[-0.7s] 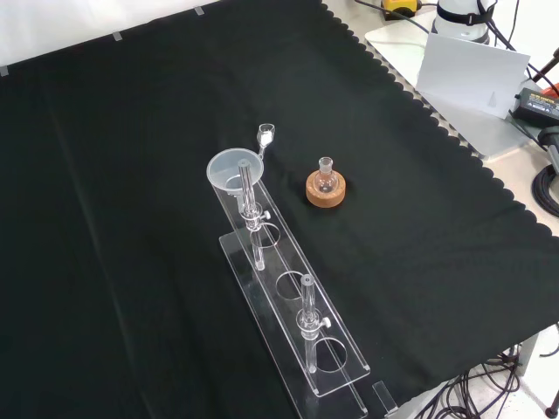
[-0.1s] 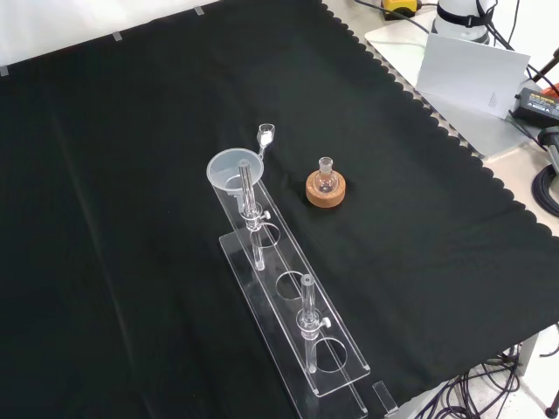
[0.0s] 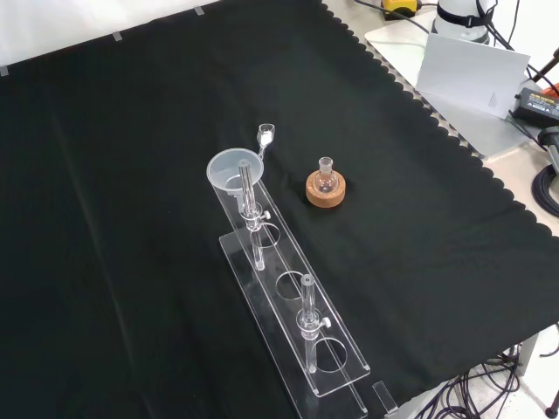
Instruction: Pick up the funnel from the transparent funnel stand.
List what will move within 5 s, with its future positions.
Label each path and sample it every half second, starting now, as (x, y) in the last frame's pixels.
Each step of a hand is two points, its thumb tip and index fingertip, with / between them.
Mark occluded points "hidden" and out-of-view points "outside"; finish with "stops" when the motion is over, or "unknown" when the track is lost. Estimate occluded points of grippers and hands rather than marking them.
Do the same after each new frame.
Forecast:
white five-fingered robot hand: outside outside outside (299, 12)/(207, 4) (299, 44)/(206, 25) (305, 76)/(210, 64) (310, 108)/(214, 102) (324, 132)/(226, 134) (315, 168)/(219, 173) (302, 184)/(207, 189) (300, 184)/(206, 189)

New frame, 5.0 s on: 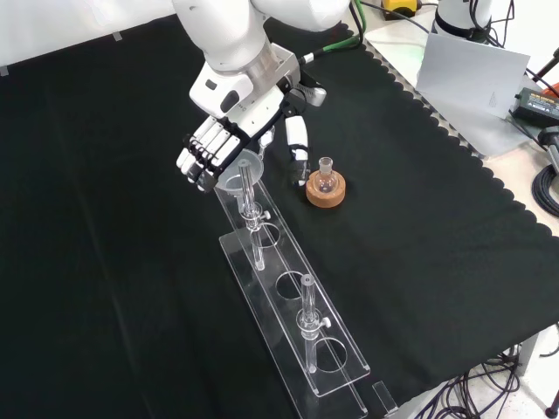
translucent plastic funnel: (235, 174) (235, 174) (235, 173) (235, 172) (235, 172) (237, 172) (241, 170) (243, 168) (243, 163) (242, 152) (241, 137)
white five-fingered robot hand: (300, 184)/(206, 189) (294, 185)/(201, 189) (290, 186)/(199, 189) (287, 187)/(198, 190) (284, 186)/(195, 188) (280, 182)/(195, 184) (279, 182)/(200, 183) (280, 181)/(204, 183) (279, 177)/(205, 179) (278, 168)/(204, 169) (275, 153)/(201, 152)

